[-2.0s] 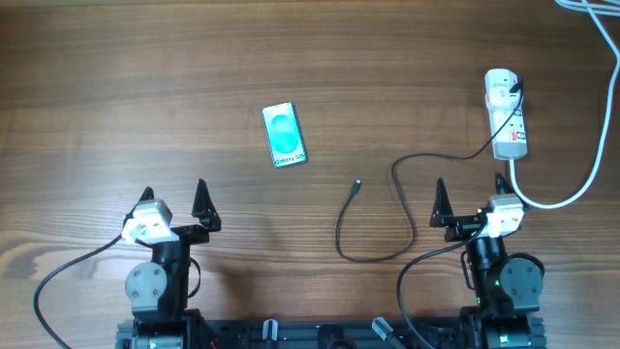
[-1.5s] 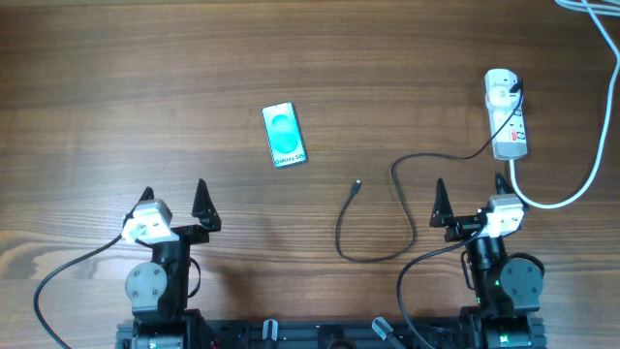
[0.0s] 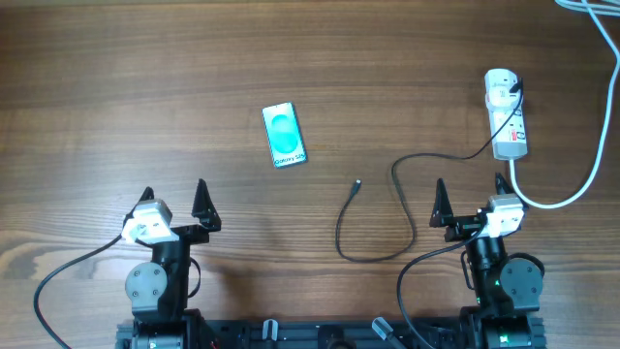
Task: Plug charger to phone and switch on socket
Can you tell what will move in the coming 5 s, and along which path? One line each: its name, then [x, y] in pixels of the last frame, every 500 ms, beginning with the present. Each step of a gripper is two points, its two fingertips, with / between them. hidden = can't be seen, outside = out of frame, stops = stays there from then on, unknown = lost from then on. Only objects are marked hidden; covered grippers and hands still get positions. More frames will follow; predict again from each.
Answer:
robot's left gripper: [151, 189]/[201, 181] [142, 184]/[194, 175] [148, 120]/[199, 103] [230, 126]/[246, 119] [261, 135]/[306, 124] [264, 142]/[305, 131] [263, 143]/[304, 133] [267, 143]/[303, 134] [261, 142]/[302, 132] [257, 144]/[298, 135] [261, 142]/[292, 135]

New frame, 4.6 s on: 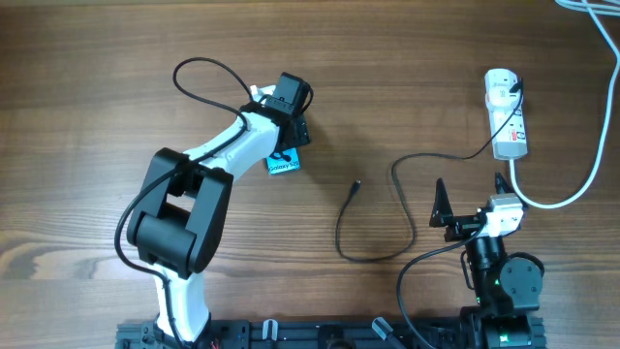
phone with turquoise screen: [279, 142] [277, 142] [276, 149] [282, 157] [321, 144] [327, 135] [332, 134] [333, 134] [338, 108] [342, 102] [346, 102]
robot's left gripper: [259, 143]/[295, 134] [261, 142]/[292, 135] [261, 148]/[291, 140] [271, 158]/[297, 144] [313, 148]/[332, 131] [322, 137]/[340, 122] [328, 137]/[346, 123] [325, 139]/[349, 121] [336, 93]/[338, 87] [344, 91]/[342, 91] [358, 104]/[358, 104]
robot's right gripper: [440, 180]/[494, 175] [440, 180]/[494, 175] [440, 180]/[494, 175] [440, 180]/[494, 174] [402, 189]/[435, 179] [327, 163]/[354, 165] [319, 147]/[331, 148] [335, 144]/[336, 144] [337, 124]/[338, 124] [327, 112]/[327, 111] [344, 119]/[344, 119]

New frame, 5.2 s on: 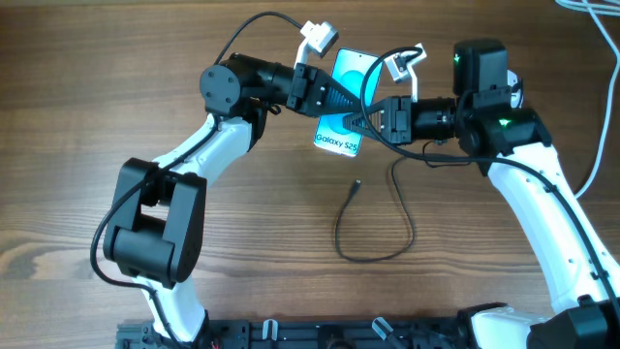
phone with turquoise screen: [348, 102] [338, 104] [328, 107] [324, 127] [317, 130] [303, 147] [297, 157] [307, 163] [306, 163] [294, 162] [295, 163]
robot's left gripper: [361, 106]/[360, 105] [351, 98]/[351, 98] [340, 106]/[340, 106] [336, 131]/[336, 131] [328, 128]/[329, 128] [293, 131]/[293, 131] [319, 166]/[319, 165] [319, 165]/[319, 165] [315, 164]/[315, 163] [304, 162]/[304, 161] [304, 162]/[304, 161]
robot's right gripper: [347, 123]/[347, 123] [345, 118]/[357, 118] [385, 153]/[417, 162] [405, 136]/[448, 140] [405, 134]/[448, 139] [405, 134]/[448, 139] [405, 134]/[448, 139] [406, 105]/[444, 117] [345, 210]/[367, 214] [345, 206]/[370, 210] [352, 200]/[374, 206]

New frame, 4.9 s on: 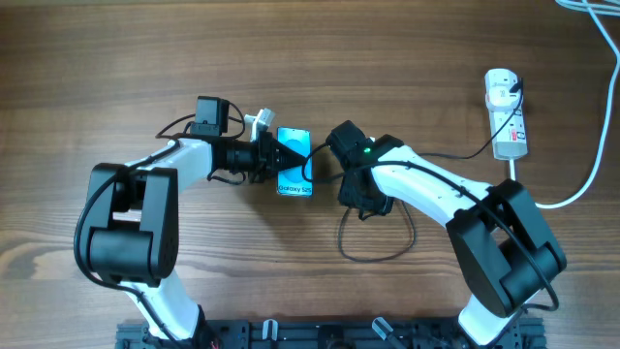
phone with turquoise screen: [294, 162] [296, 169] [298, 175] [317, 192] [323, 197] [323, 197] [323, 197] [323, 197] [322, 194] [320, 187] [296, 165]
robot's left gripper: [304, 162]/[304, 161] [304, 163]/[304, 162] [308, 170]/[309, 169] [332, 199]/[333, 198] [335, 201]/[335, 200] [335, 201]/[335, 200] [335, 201]/[335, 200] [335, 201]/[335, 200] [335, 200]/[336, 199] [325, 188]/[325, 187] [304, 165]/[304, 165]
robot's right gripper: [353, 200]/[373, 205] [363, 180]/[394, 190] [415, 121]/[454, 145] [414, 108]/[453, 132] stops

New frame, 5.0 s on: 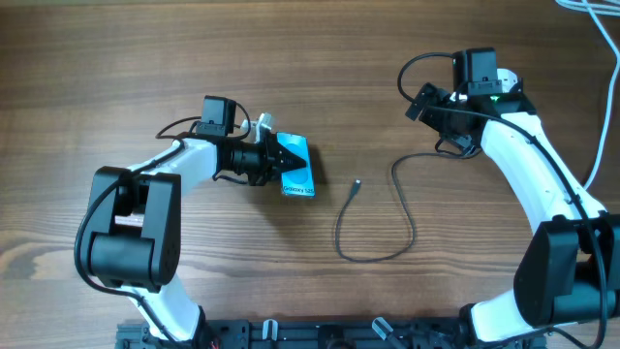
robot's right gripper: [414, 108]/[453, 132] [415, 92]/[451, 119] [374, 190]/[413, 214] [341, 214]/[362, 223] [348, 202]/[364, 210] [379, 215]/[398, 225] [370, 202]/[394, 215] [353, 185]/[373, 197] [360, 206]/[384, 220] [337, 188]/[367, 206] [352, 203]/[394, 219]

